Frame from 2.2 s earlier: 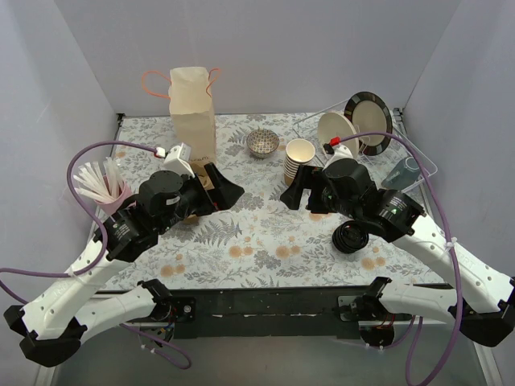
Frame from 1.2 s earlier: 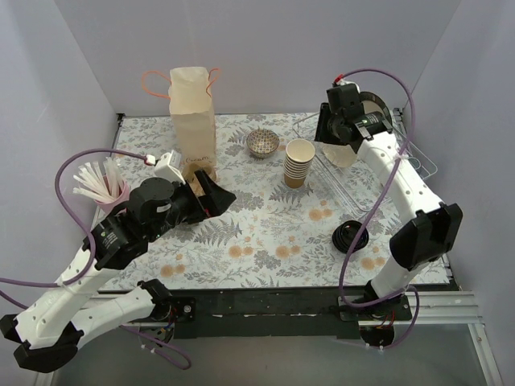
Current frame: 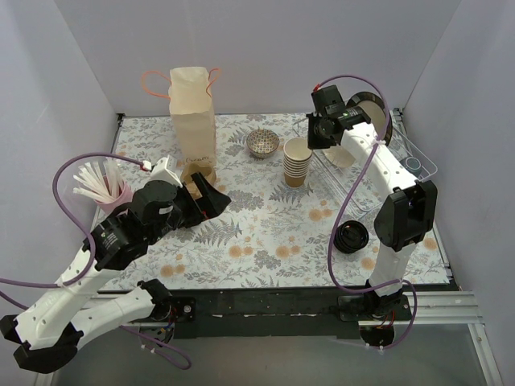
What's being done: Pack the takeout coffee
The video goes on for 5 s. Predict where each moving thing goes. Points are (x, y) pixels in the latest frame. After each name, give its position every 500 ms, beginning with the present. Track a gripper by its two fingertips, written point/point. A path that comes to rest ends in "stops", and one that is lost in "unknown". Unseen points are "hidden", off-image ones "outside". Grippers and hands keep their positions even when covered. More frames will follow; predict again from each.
brown paper cup: (297, 154) (289, 170) (282, 186) (274, 202) (267, 219) (262, 229) stops
black cup lid: (352, 236) (352, 236) (352, 236) (352, 236) (352, 236) (352, 236) (352, 236) (352, 236) (352, 236) (352, 234) (335, 221)
robot's left gripper: (203, 207)/(230, 197) (205, 205)/(231, 196) (205, 205)/(232, 195) (203, 208)/(231, 198) (206, 219)/(233, 208) (206, 223)/(233, 211) (206, 222)/(233, 212) (209, 221)/(236, 212) (211, 220)/(239, 211) (212, 220)/(239, 212) (215, 216)/(243, 209)
robot's right gripper: (313, 147)/(313, 147) (313, 142)/(313, 142) (311, 123)/(311, 123) (291, 201)/(291, 201) (275, 221)/(275, 221) (276, 220)/(284, 219) (318, 219)/(328, 219) (343, 234)/(351, 235) (338, 232)/(345, 232) (341, 232)/(343, 232) (337, 225)/(339, 225)

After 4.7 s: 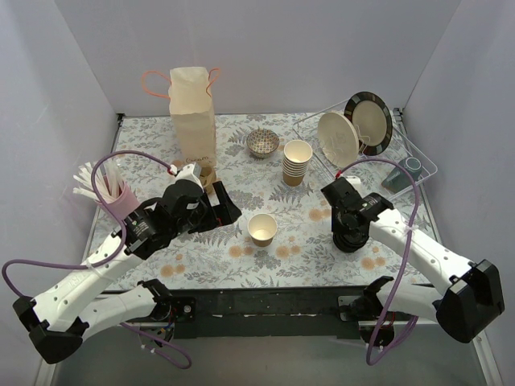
black cup lid: (352, 233) (322, 213) (288, 227) (274, 236) (273, 239) (273, 234) (268, 227) (271, 219) (270, 213) (270, 211) (266, 223)
robot's left gripper: (212, 219)/(240, 211) (224, 207)/(250, 213) (256, 202)/(264, 235) (268, 207)/(267, 241) (269, 225)/(268, 238) (264, 231)/(264, 242) (260, 235)/(261, 242) (266, 228)/(268, 232) (266, 226)/(268, 229) (256, 216)/(268, 227) (229, 213)/(251, 218)
robot's right gripper: (340, 229)/(342, 229) (311, 212)/(312, 212) (281, 232)/(281, 231) (276, 240)/(276, 239) (276, 242)/(276, 241) (272, 228)/(269, 219) (279, 198)/(285, 184) (278, 213)/(285, 197) (278, 213)/(284, 202) (279, 208)/(281, 205) (271, 220)/(275, 220)

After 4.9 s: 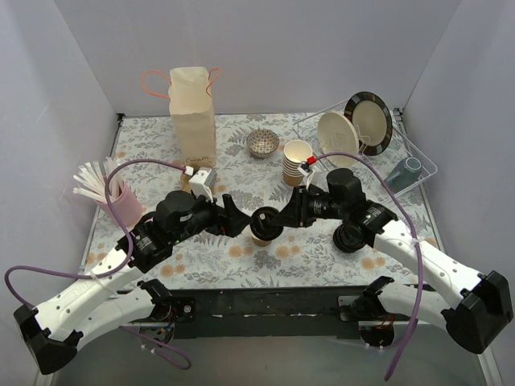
robot's left gripper: (231, 212)/(252, 218) (229, 222)/(250, 223) (233, 228)/(252, 229) (236, 232)/(253, 233) (239, 232)/(255, 234) (241, 233)/(256, 234) (243, 232)/(258, 234) (245, 231)/(261, 233) (246, 233)/(262, 234) (242, 223)/(259, 223) (249, 225)/(260, 225)

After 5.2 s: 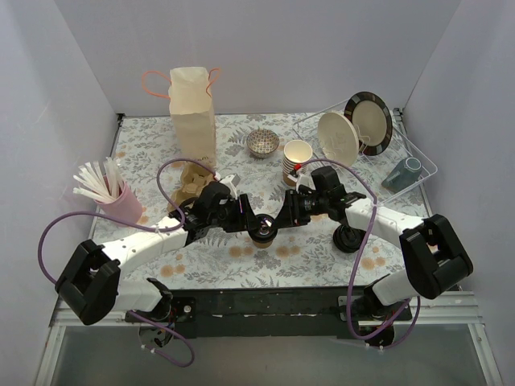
brown paper cup: (262, 231) (262, 231) (262, 231) (262, 231) (263, 230) (264, 230) (263, 228) (261, 226) (260, 222) stops
black cup lid: (262, 228) (262, 228) (262, 228) (262, 228) (263, 227) (264, 226) (263, 225) (261, 223) (260, 218) stops
robot's left gripper: (249, 227)/(259, 226) (238, 223)/(254, 221) (233, 231)/(245, 229) (238, 231)/(248, 229) (240, 231)/(250, 229) (240, 232)/(251, 228) (234, 229)/(247, 225) (229, 212)/(244, 207) (230, 211)/(245, 208) (231, 214)/(246, 211) (233, 229)/(246, 225)
robot's right gripper: (272, 226)/(276, 226) (272, 225)/(277, 225) (272, 225)/(277, 225) (272, 226)/(276, 226) (272, 226)/(277, 226) (274, 226)/(277, 225) (271, 223)/(275, 222) (271, 223)/(274, 222) (267, 218)/(274, 216) (268, 201)/(281, 202) (279, 195)/(292, 201)

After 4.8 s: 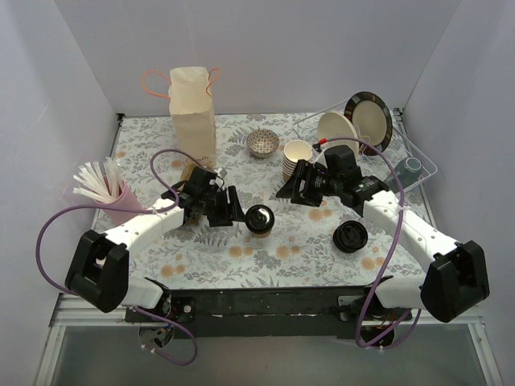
brown paper cup: (260, 221) (260, 217) (261, 217) (262, 217) (262, 216) (262, 216) (262, 216) (261, 216) (261, 216) (261, 216) (270, 215)
black cup lid: (260, 218) (259, 212) (261, 213) (262, 213) (262, 212) (262, 212) (262, 212) (260, 211) (260, 211) (260, 211) (270, 211)
robot's left gripper: (233, 224)/(246, 220) (236, 229)/(249, 224) (238, 210)/(250, 207) (238, 216)/(250, 214) (239, 216)/(250, 214) (239, 218)/(248, 215) (238, 219)/(248, 214) (231, 208)/(248, 202) (219, 195)/(242, 186) (211, 199)/(234, 190) (208, 199)/(232, 190)
robot's right gripper: (277, 194)/(291, 199) (276, 199)/(289, 203) (271, 199)/(283, 203) (268, 208)/(281, 212) (267, 212)/(275, 213) (268, 212)/(274, 213) (268, 212)/(274, 214) (266, 209)/(278, 211) (259, 194)/(282, 189) (249, 211)/(271, 200) (253, 214)/(272, 203)

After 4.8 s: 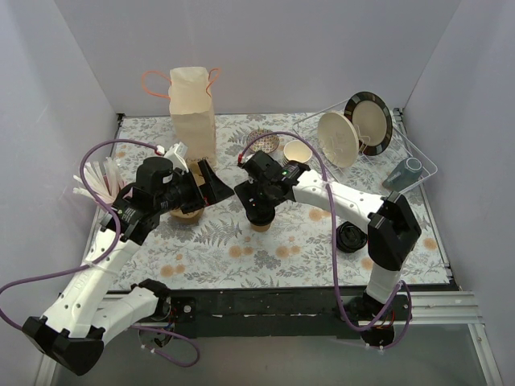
brown paper cup: (261, 216) (292, 213) (312, 211) (316, 211) (320, 211) stops
black cup lid: (260, 211) (292, 209) (313, 207) (317, 207) (321, 207) stops
paper bag with orange handles: (193, 117) (193, 117) (193, 117) (193, 117) (193, 117) (193, 117) (193, 117) (201, 110) (220, 113) (240, 142) (259, 181)
robot's left gripper: (210, 200)/(233, 191) (205, 199)/(229, 191) (194, 200)/(220, 189) (174, 191)/(203, 176) (167, 139)/(188, 122) (180, 118)/(186, 100) (187, 127)/(191, 115) (193, 109)/(193, 108) (200, 93)/(201, 91) (222, 162)/(223, 161) (220, 201)/(230, 190)
robot's right gripper: (251, 215)/(271, 203) (265, 211)/(284, 202) (312, 208)/(334, 205) (311, 206)/(338, 204) (312, 192)/(340, 190) (314, 197)/(341, 192) (313, 197)/(340, 189) (315, 193)/(342, 185) (320, 170)/(350, 163) (345, 148)/(380, 146) (323, 165)/(353, 162)

